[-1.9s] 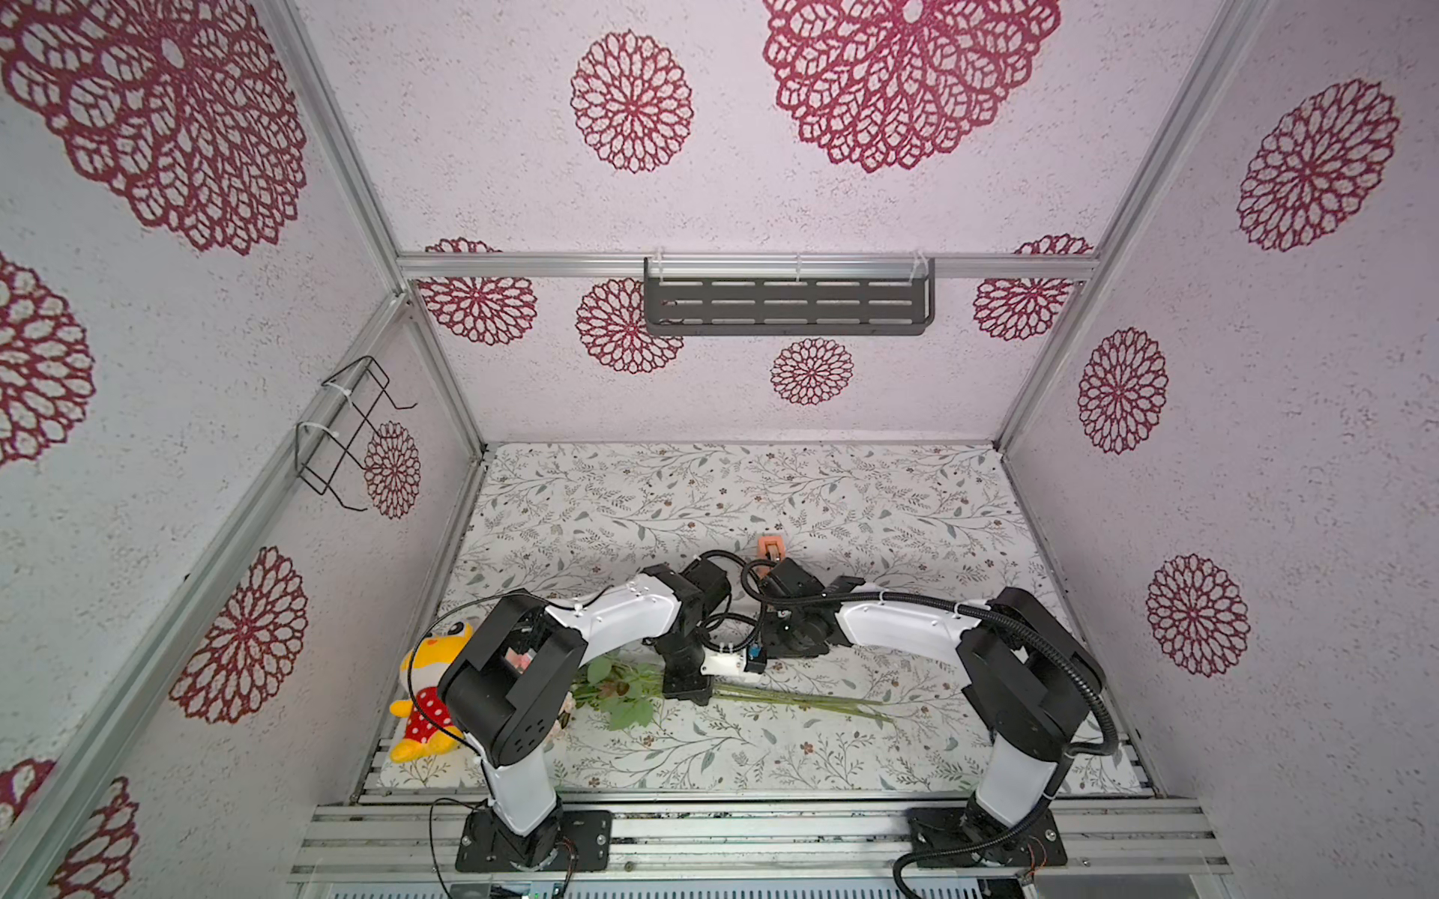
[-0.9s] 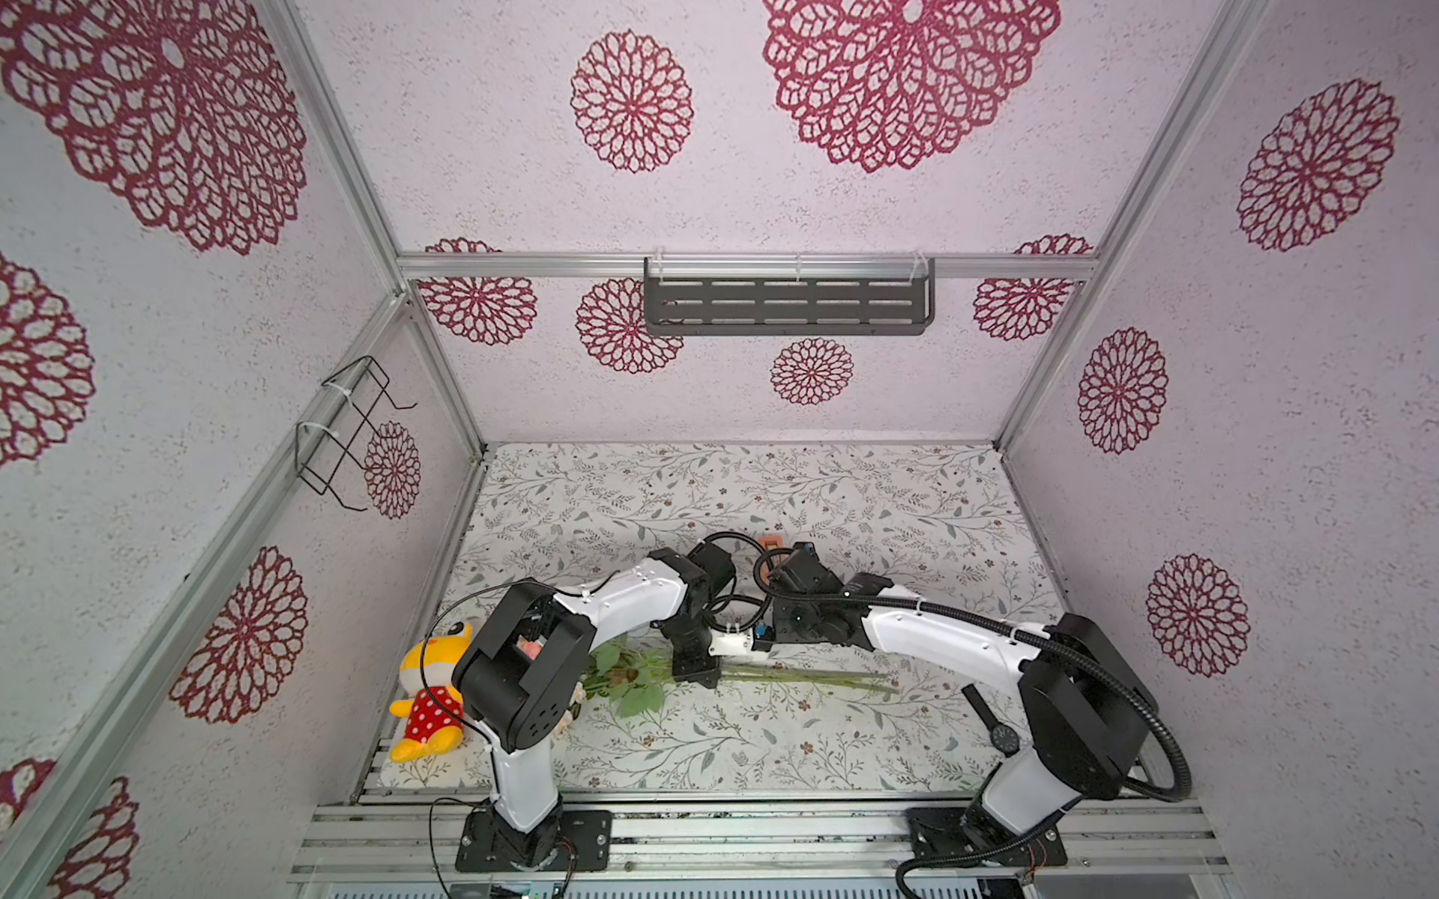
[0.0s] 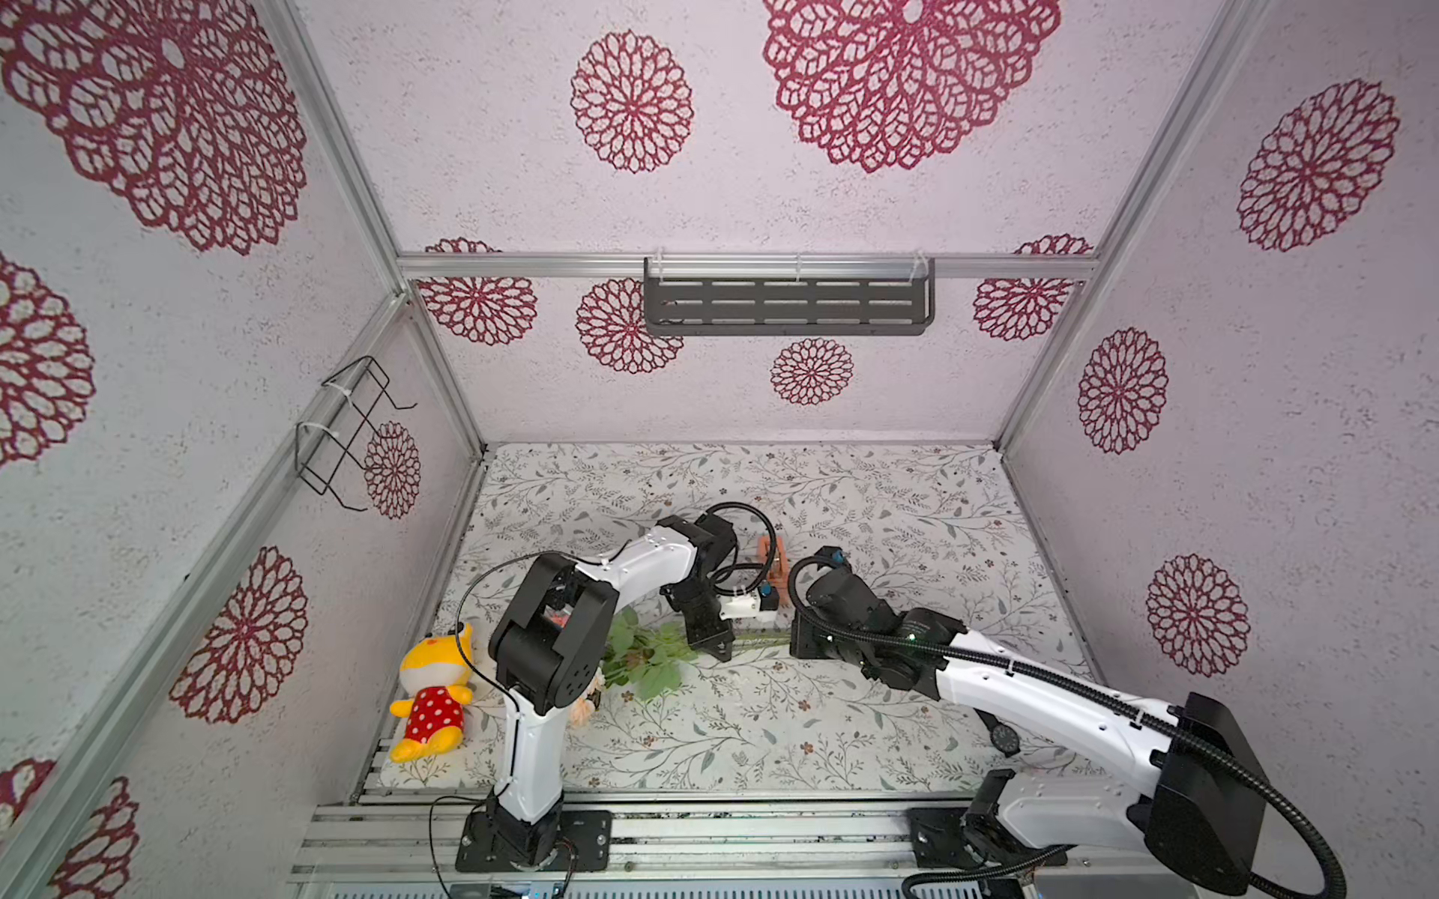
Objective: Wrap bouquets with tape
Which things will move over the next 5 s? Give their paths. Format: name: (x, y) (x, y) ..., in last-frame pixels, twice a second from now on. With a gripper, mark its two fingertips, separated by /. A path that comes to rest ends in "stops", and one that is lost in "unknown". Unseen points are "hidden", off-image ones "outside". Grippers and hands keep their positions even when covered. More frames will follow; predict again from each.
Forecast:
pink flower bouquet: (697, 652) (697, 646) (697, 641) (696, 641) (693, 631) (693, 628) (693, 629) (693, 631) (689, 629) (686, 621) (686, 611)
robot's left gripper: (725, 657)/(726, 659) (731, 639)/(732, 641) (731, 641)/(731, 644) (726, 646)/(727, 649) (731, 623)/(732, 626) (732, 624)/(733, 627) (736, 630)/(737, 633) (732, 631)/(732, 633) (710, 540)/(733, 585) (674, 455)/(711, 491) (723, 555)/(735, 612)
robot's right gripper: (795, 625)/(796, 625) (799, 644)/(800, 644) (799, 628)/(800, 628) (795, 620)/(843, 598) (801, 636)/(811, 597) (789, 615)/(788, 587) (794, 610)/(792, 600) (788, 602)/(787, 599) (788, 600)/(788, 598) (788, 582)/(788, 580) (785, 572)/(785, 570)

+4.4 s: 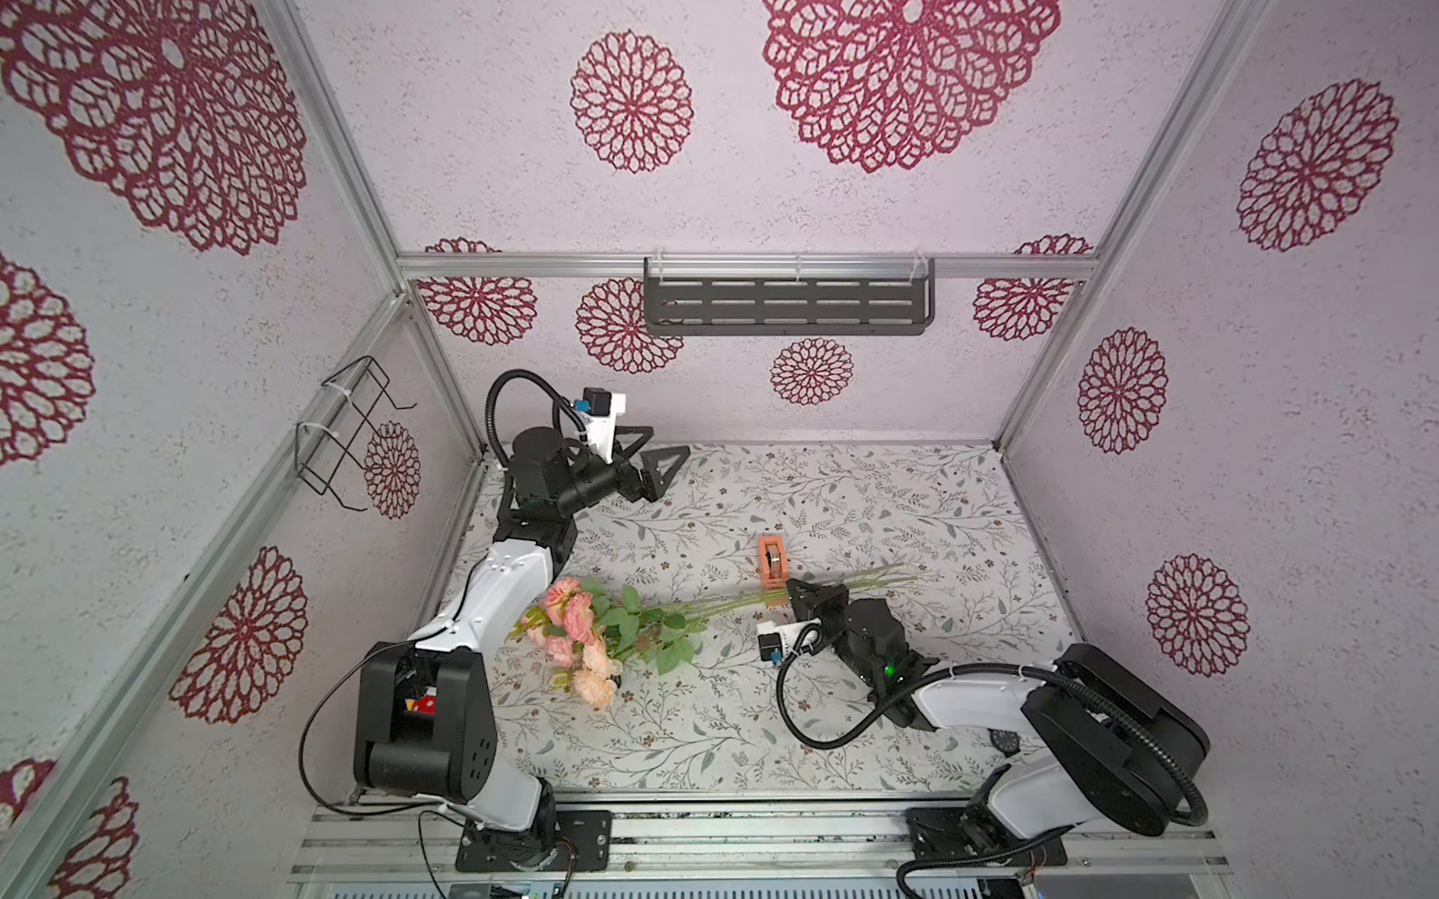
pink flower bouquet: (686, 623) (686, 613) (686, 602) (686, 592) (684, 582) (682, 572) (679, 564) (684, 560) (693, 569) (699, 605) (699, 602)
robot's left gripper: (653, 431)/(689, 452) (713, 533)/(729, 591) (727, 576)/(731, 603) (726, 578)/(727, 584) (723, 581)/(724, 587) (726, 562)/(727, 567) (728, 553)/(728, 558) (725, 546)/(728, 567) (708, 540)/(722, 582) (728, 565)/(734, 605) (741, 582)/(743, 616)
robot's right gripper: (789, 584)/(789, 582) (786, 574)/(786, 572) (785, 573)/(785, 572) (786, 596)/(791, 565) (807, 585)/(844, 530) (789, 567)/(805, 537) (783, 572)/(789, 553) (791, 569)/(792, 566) (790, 581)/(791, 578) (798, 606)/(798, 604) (790, 600)/(790, 598)

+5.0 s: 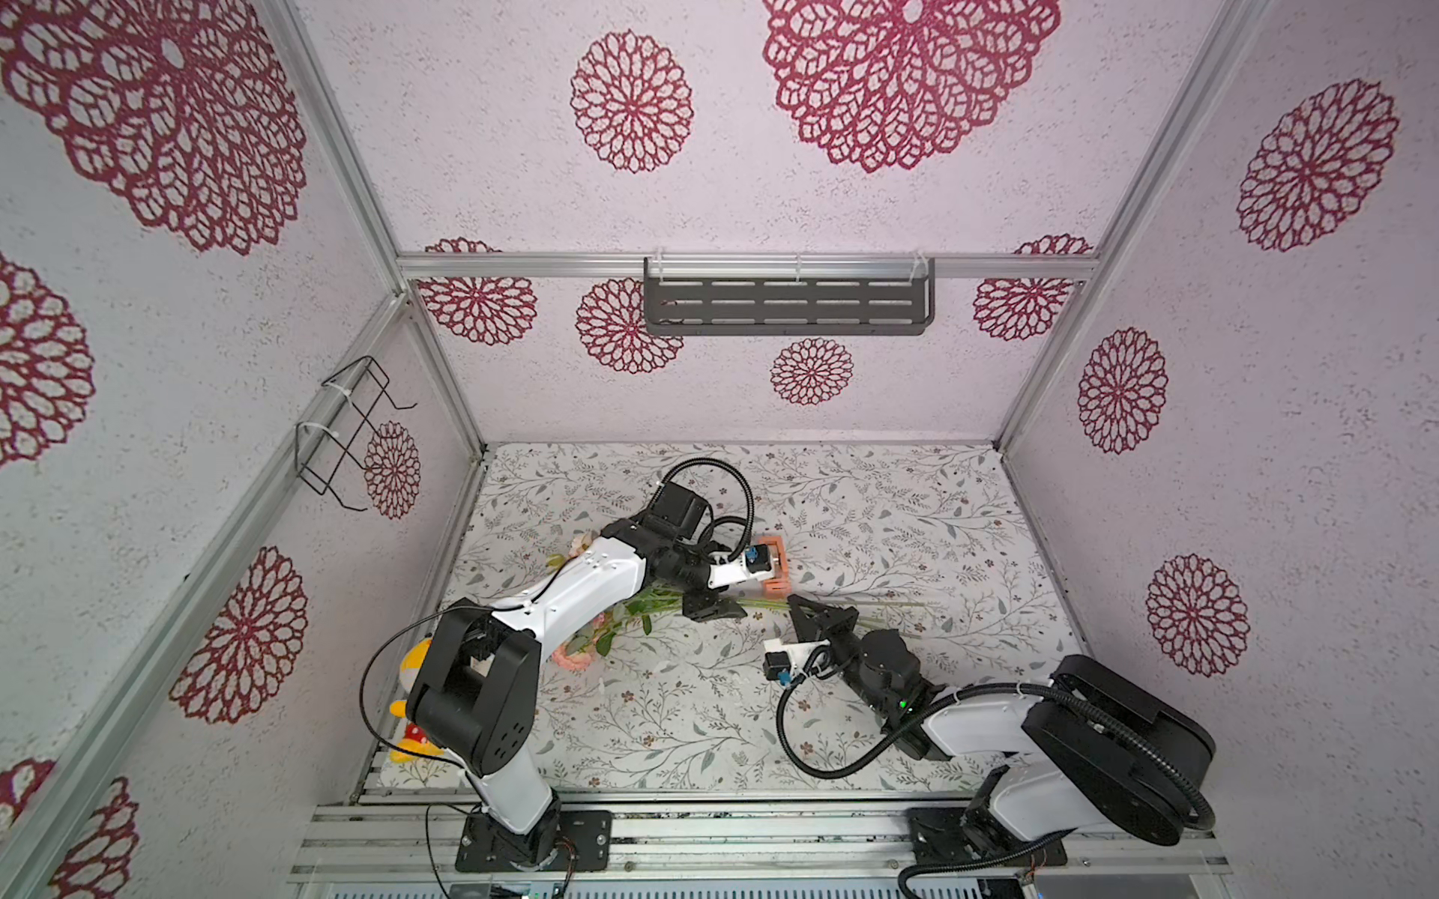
pink flower bouquet: (699, 602) (697, 606) (693, 605) (688, 590) (686, 587) (690, 583) (711, 564) (697, 605) (699, 618) (695, 612) (691, 606)
robot's left gripper: (741, 581)/(743, 616) (741, 609)/(741, 612) (736, 601)/(737, 604) (737, 579)/(737, 583) (738, 570)/(737, 573) (736, 577)/(735, 580) (718, 554)/(730, 589) (724, 531)/(738, 581) (741, 579)/(744, 620) (741, 610)/(741, 614) (730, 601)/(731, 606)
robot's right gripper: (790, 600)/(790, 598) (788, 608)/(793, 588) (801, 606)/(832, 552) (805, 579)/(821, 556) (796, 592)/(804, 569) (790, 592)/(791, 588) (805, 587)/(806, 585) (798, 603)/(798, 601) (793, 601)/(793, 600) (793, 600)/(795, 591) (776, 626)/(802, 560)

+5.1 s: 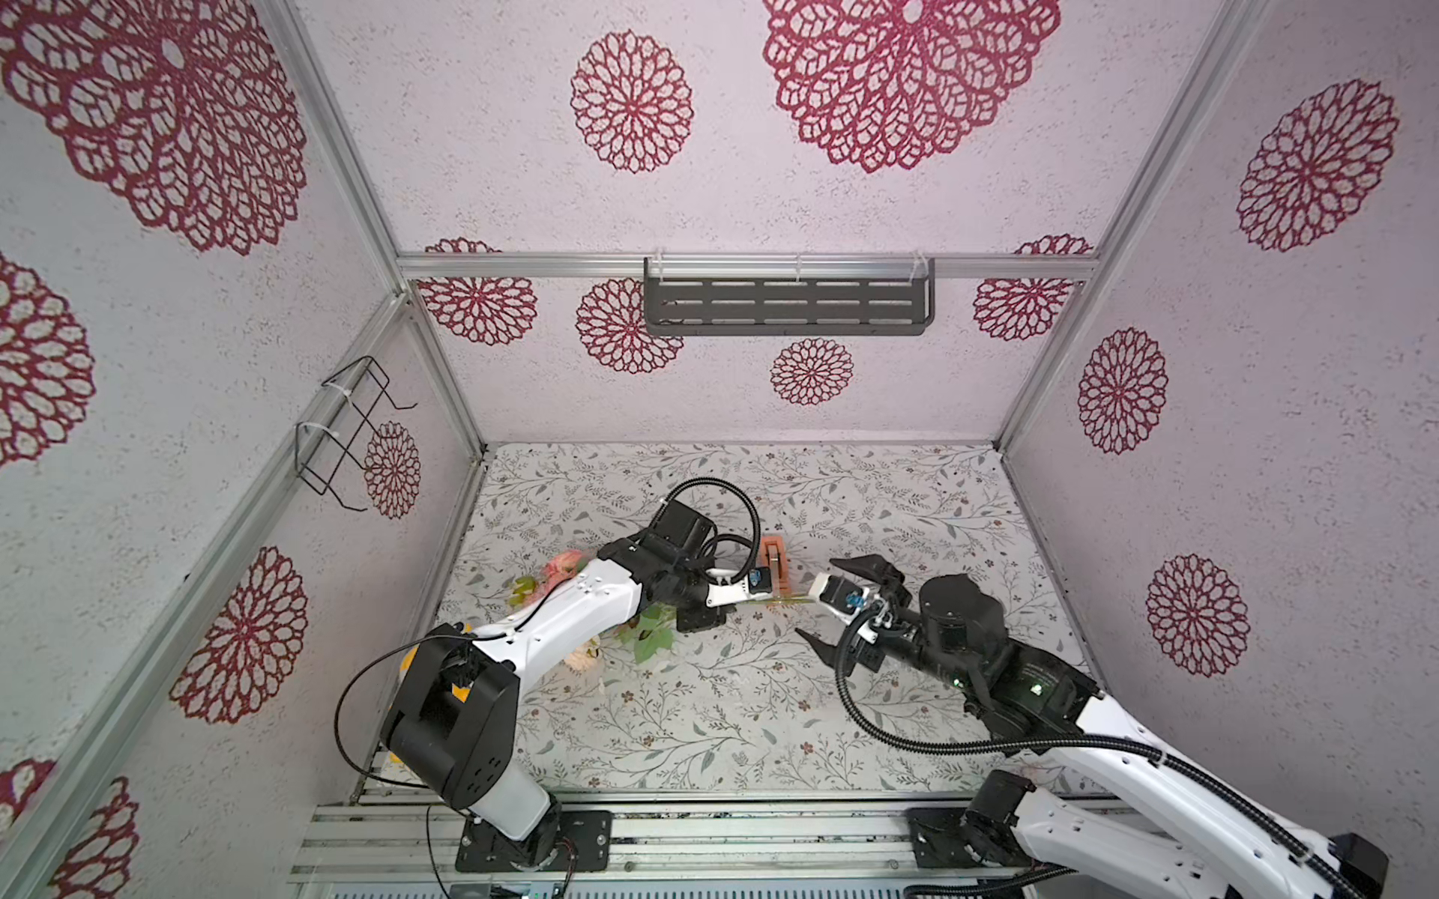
pink flower bouquet: (690, 605) (693, 584) (688, 575) (723, 572) (731, 571) (724, 578) (707, 588) (695, 595) (684, 601) (674, 607) (670, 602)
robot's left gripper: (732, 605)/(732, 611) (745, 592)/(745, 598) (744, 578)/(744, 583) (743, 576)/(743, 589) (702, 556)/(716, 594) (720, 556)/(730, 600) (743, 576)/(745, 616) (751, 589)/(749, 620) (739, 610)/(740, 613) (739, 604)/(740, 608) (752, 593)/(753, 597)
robot's right gripper: (801, 625)/(834, 562) (803, 587)/(820, 562) (798, 596)/(802, 584) (797, 599)/(798, 595) (799, 591)/(800, 588) (796, 596)/(797, 593) (800, 612)/(801, 610) (796, 612)/(796, 609) (788, 616)/(801, 571) (814, 560)/(840, 525) (809, 586)/(821, 558)

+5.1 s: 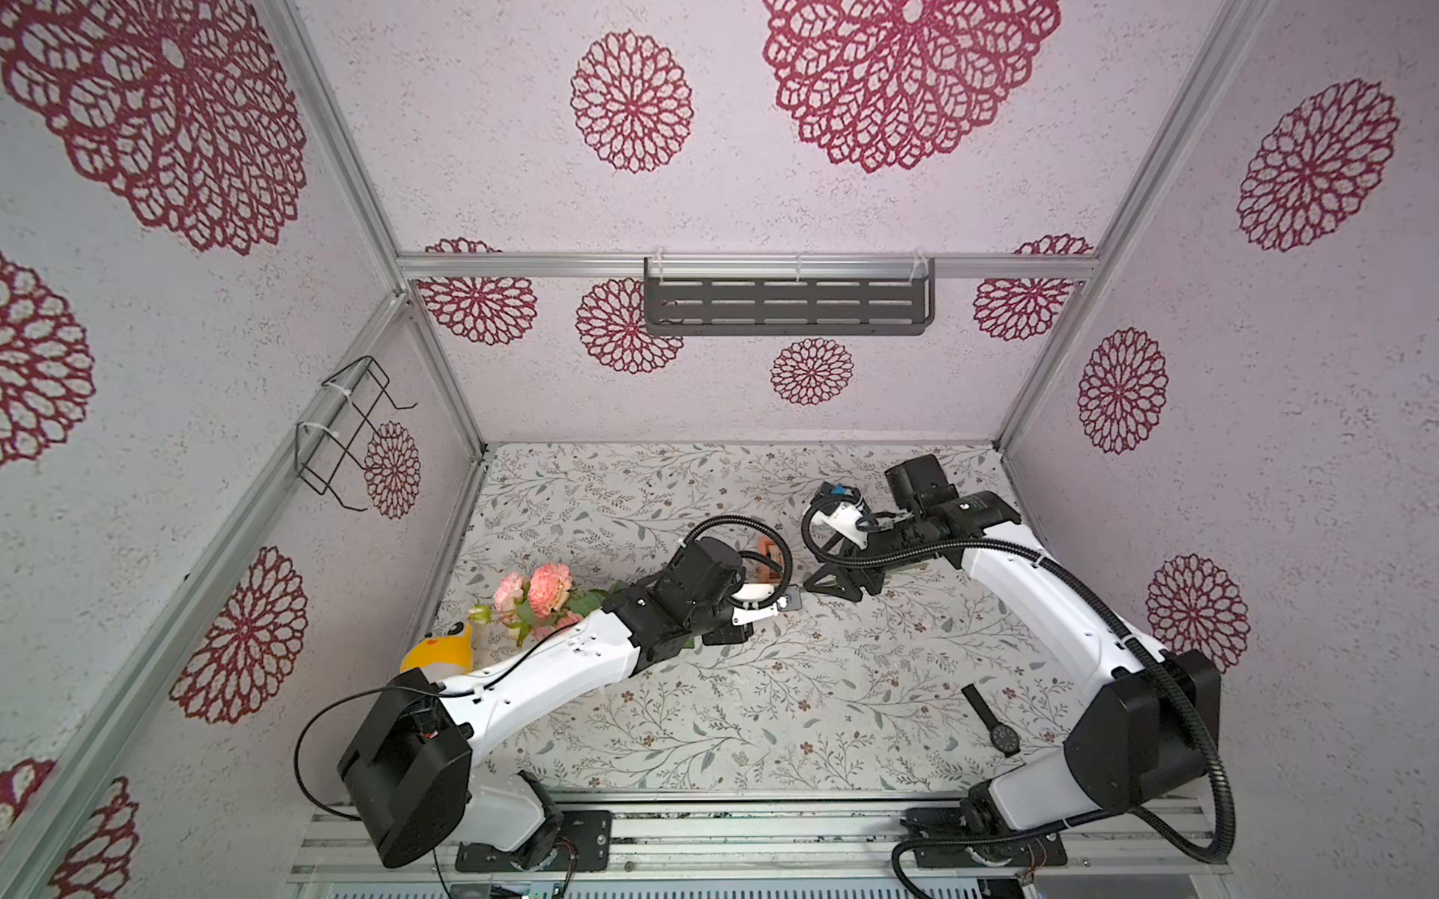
pink flower bouquet: (670, 600) (672, 600) (672, 602) (726, 564) (693, 595) (698, 618) (704, 641) (703, 659) (702, 677) stops
robot's left gripper: (752, 593)/(753, 597) (750, 600)/(750, 604) (746, 590)/(746, 595) (727, 572)/(737, 602) (729, 561)/(738, 608) (740, 611)/(741, 650) (740, 644)/(740, 646) (735, 665)/(735, 669) (737, 674)/(737, 678) (728, 678)/(729, 682) (742, 666)/(742, 670)
robot's right gripper: (808, 585)/(818, 559) (799, 601)/(804, 584) (792, 610)/(792, 607) (803, 593)/(804, 591) (791, 622)/(791, 619) (794, 628)/(795, 626) (791, 633)/(792, 622) (777, 662)/(801, 598) (845, 577)/(896, 566) (784, 593)/(819, 595) (772, 594)/(806, 596)

